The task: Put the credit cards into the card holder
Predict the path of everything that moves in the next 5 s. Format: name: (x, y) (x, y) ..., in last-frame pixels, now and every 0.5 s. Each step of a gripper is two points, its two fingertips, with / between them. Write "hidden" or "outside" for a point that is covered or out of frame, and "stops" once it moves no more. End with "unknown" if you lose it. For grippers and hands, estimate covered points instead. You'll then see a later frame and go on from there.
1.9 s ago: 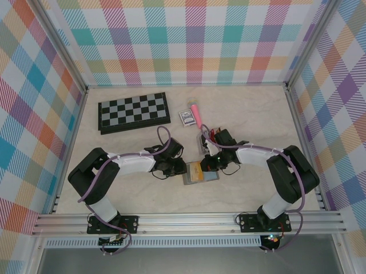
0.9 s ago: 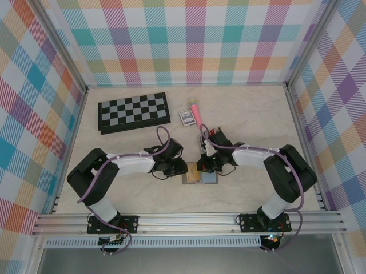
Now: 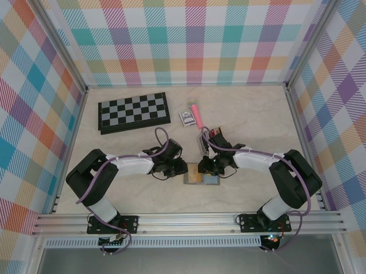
robot's left gripper: (182, 172)/(186, 171) (183, 172)/(186, 171) (176, 168)/(183, 167) (182, 154)/(189, 151) (181, 153)/(188, 148) stops
robot's right gripper: (199, 172)/(203, 173) (197, 174)/(199, 175) (206, 157)/(211, 158) (206, 139)/(214, 138) (203, 139)/(211, 137) (205, 140)/(212, 137) (207, 138)/(212, 136) (208, 138)/(212, 136) (209, 137)/(213, 135) (210, 136)/(214, 134) (208, 140)/(215, 137)

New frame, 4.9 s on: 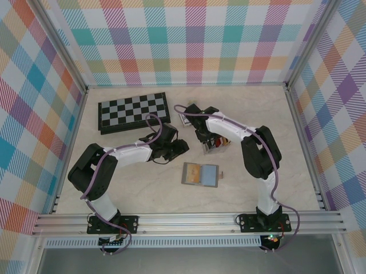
black credit card: (210, 142) (212, 141) (213, 141) (214, 139) (216, 133) (204, 134) (200, 136) (199, 143) (198, 158) (197, 172) (197, 172)
robot's left gripper: (179, 153)/(186, 149) (179, 153)/(186, 149) (179, 154)/(186, 149) (179, 154)/(186, 149) (184, 146)/(191, 140) (197, 135)/(200, 129) (199, 130)/(199, 130) (192, 151)/(192, 151) (194, 168)/(194, 168) stops
robot's right gripper: (208, 139)/(215, 136) (211, 138)/(216, 136) (213, 137)/(216, 135) (212, 133)/(212, 133) (216, 133)/(216, 133) (208, 132)/(208, 132) (207, 132)/(208, 133) (208, 156)/(212, 158) (213, 171)/(217, 173) (214, 174)/(218, 175) (215, 174)/(218, 175)

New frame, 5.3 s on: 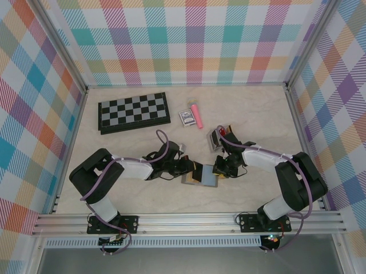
black credit card: (197, 172) (198, 171) (198, 172) (199, 174) (200, 172) (200, 172) (200, 173) (201, 174) (203, 174) (205, 174) (206, 175)
robot's left gripper: (195, 169)/(195, 169) (196, 168)/(196, 168) (197, 169)/(197, 169) (197, 171)/(197, 171) (199, 168)/(199, 168) (198, 170)/(198, 170) (198, 170)/(198, 170) (198, 171)/(198, 171) (200, 172)/(200, 172) stops

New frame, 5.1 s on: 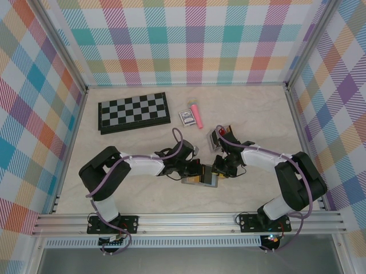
robot's left gripper: (202, 173)/(203, 173) (205, 174)/(206, 174) (198, 171)/(204, 170) (187, 167)/(194, 166) (179, 168)/(189, 166) (181, 170)/(190, 167) (185, 170)/(190, 168) (188, 169)/(190, 169) (189, 164)/(189, 164) (186, 164)/(186, 164) (206, 168)/(207, 168)
robot's right gripper: (214, 172)/(218, 174) (214, 172)/(218, 174) (218, 166)/(225, 169) (221, 166)/(230, 169) (217, 171)/(227, 174) (218, 172)/(225, 175) (219, 173)/(224, 175) (220, 173)/(223, 175) (219, 173)/(224, 174) (221, 171)/(221, 171) (219, 172)/(220, 172)

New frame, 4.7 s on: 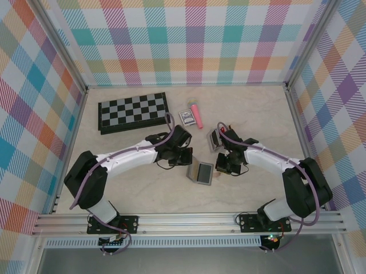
robot's left gripper: (190, 162)/(190, 162) (206, 170)/(212, 171) (195, 162)/(204, 161) (189, 166)/(197, 165) (189, 171)/(197, 170) (193, 174)/(201, 174) stops

